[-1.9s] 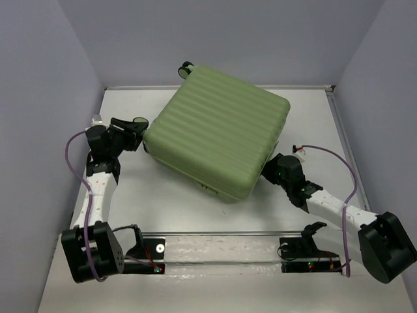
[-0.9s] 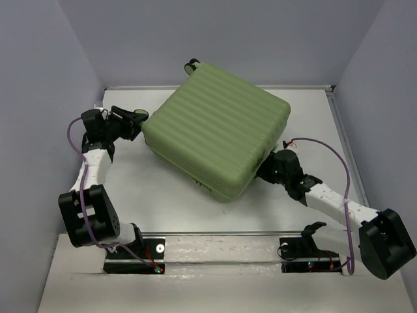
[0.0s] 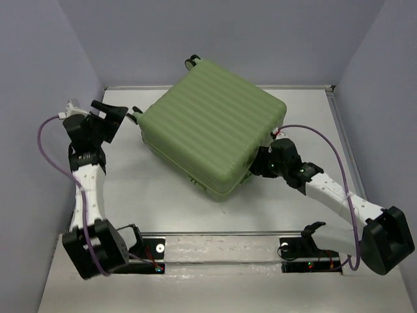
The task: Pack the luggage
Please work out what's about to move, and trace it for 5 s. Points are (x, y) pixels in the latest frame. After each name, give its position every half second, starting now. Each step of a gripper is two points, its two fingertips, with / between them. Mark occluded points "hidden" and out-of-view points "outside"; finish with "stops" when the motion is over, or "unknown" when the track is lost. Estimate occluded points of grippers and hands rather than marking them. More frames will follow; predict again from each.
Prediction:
green hard-shell suitcase: (212, 129) (207, 125) (207, 125) (207, 125) (207, 125) (207, 125) (207, 125) (207, 125) (205, 123) (216, 117) (218, 117)
robot's left gripper: (119, 124)/(127, 108) (170, 175)/(170, 175) (196, 192)/(197, 191) (196, 185)/(198, 184) (198, 185)/(200, 185) (202, 186)/(204, 185) (203, 187)/(205, 186) (204, 186)/(206, 185) (206, 185)/(208, 184) (221, 178)/(223, 177) (188, 159)/(204, 157)
robot's right gripper: (248, 168)/(256, 169) (245, 160)/(248, 160) (244, 181)/(248, 178) (233, 185)/(238, 180) (232, 183)/(237, 179) (231, 184)/(235, 180) (231, 183)/(235, 179) (228, 179)/(232, 175) (230, 178)/(230, 178) (224, 188)/(224, 188) (215, 186)/(215, 186)

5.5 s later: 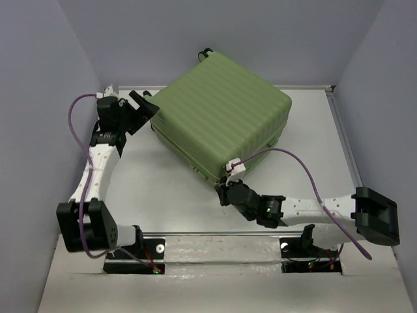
green hard-shell suitcase: (220, 118) (220, 119) (220, 119) (209, 122) (199, 124) (201, 125) (201, 124) (202, 123) (214, 122) (225, 122) (220, 125)
robot's left gripper: (144, 120)/(158, 107) (148, 102)/(158, 87) (151, 97)/(156, 87) (146, 107)/(151, 98) (133, 141)/(139, 133) (137, 150)/(142, 141) (137, 150)/(143, 142) (139, 151)/(145, 143) (154, 153)/(160, 146) (180, 165)/(185, 160) (175, 171)/(182, 166)
robot's right gripper: (213, 188)/(213, 188) (212, 190)/(212, 190) (211, 194)/(215, 193) (217, 189)/(232, 184) (236, 167)/(251, 164) (242, 180)/(252, 176) (243, 172)/(255, 168) (250, 170)/(250, 170) (220, 177)/(221, 177) (184, 185)/(184, 184) (169, 197)/(178, 188)

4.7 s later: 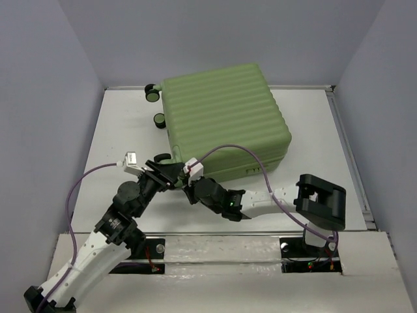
green hard-shell suitcase: (222, 123) (222, 125) (226, 124) (228, 118) (228, 117) (229, 117) (229, 116) (231, 114) (232, 118) stops
robot's left gripper: (176, 168)/(183, 163) (177, 172)/(184, 167) (191, 176)/(199, 173) (223, 182)/(234, 185) (235, 182)/(247, 186) (237, 182)/(248, 187) (237, 181)/(249, 185) (242, 178)/(254, 182) (179, 135)/(200, 137) (146, 135)/(170, 135) (147, 125)/(170, 127)
robot's right gripper: (179, 187)/(180, 186) (183, 204)/(197, 194) (264, 162)/(267, 163) (269, 141)/(276, 142) (244, 179)/(245, 178) (232, 185)/(240, 181) (230, 181)/(230, 181) (226, 174)/(226, 174) (233, 185)/(233, 185) stops

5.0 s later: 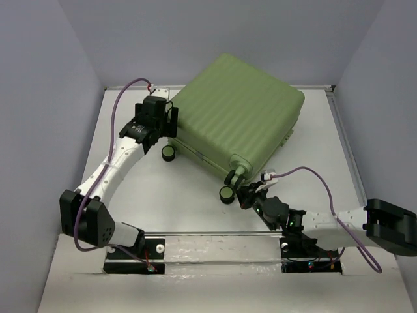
green hard-shell suitcase: (232, 118) (232, 118) (233, 117) (235, 117) (235, 119) (233, 119) (233, 119) (237, 118) (243, 112) stops
robot's left gripper: (147, 126)/(170, 128) (153, 123)/(165, 126) (151, 125)/(168, 128) (153, 128)/(169, 130) (162, 142)/(177, 143) (192, 158)/(192, 158) (218, 171)/(231, 182) (254, 173)/(265, 180) (268, 156)/(277, 158) (271, 156)/(281, 158) (262, 144)/(283, 154)
robot's right gripper: (233, 186)/(233, 186) (233, 187)/(233, 187) (236, 186)/(236, 186) (235, 186)/(235, 186) (243, 185)/(243, 185) (231, 183)/(231, 183) (242, 185)/(242, 185) (250, 184)/(250, 184) (253, 175)/(253, 175) (230, 165)/(230, 165) (224, 169)/(224, 169)

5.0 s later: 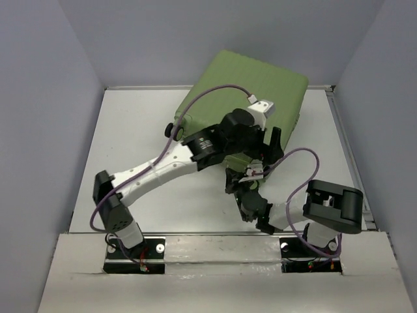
green hard-shell suitcase: (242, 114) (242, 116) (242, 116) (242, 116) (239, 116) (221, 116) (213, 117) (218, 117) stops
robot's left gripper: (262, 144)/(283, 154) (152, 135)/(175, 135) (165, 136)/(186, 139) (173, 139)/(185, 141) (175, 144)/(188, 146) (187, 168)/(200, 168) (203, 179)/(216, 177) (211, 174)/(223, 173) stops
robot's right gripper: (224, 169)/(224, 169) (204, 183)/(220, 178) (218, 175)/(237, 168) (269, 119)/(290, 125) (273, 111)/(289, 117) (247, 89)/(262, 93) (242, 85)/(257, 88) (232, 143)/(234, 141) (247, 172)/(253, 170) (249, 161)/(256, 159) (247, 157)/(247, 157)

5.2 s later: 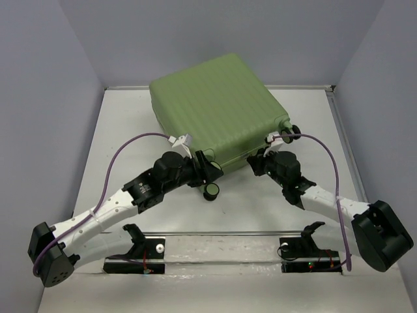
green hard-shell suitcase: (218, 117) (222, 113) (224, 112) (228, 114) stops
robot's left gripper: (211, 174)/(223, 172) (219, 167)/(232, 164) (208, 161)/(219, 158) (208, 167)/(219, 164) (206, 161)/(216, 159) (195, 186)/(202, 185) (207, 189)/(214, 188) (215, 185)/(223, 185) (217, 179)/(226, 178) (217, 177)/(221, 176) (212, 178)/(212, 178)
robot's right gripper: (246, 158)/(246, 158) (199, 179)/(199, 179) (180, 171)/(186, 171) (189, 204)/(203, 196) (208, 184)/(228, 179) (219, 201)/(238, 192) (223, 181)/(246, 170) (223, 172)/(241, 163) (222, 173)/(233, 167) (219, 175)/(229, 169) (219, 175)/(229, 169)

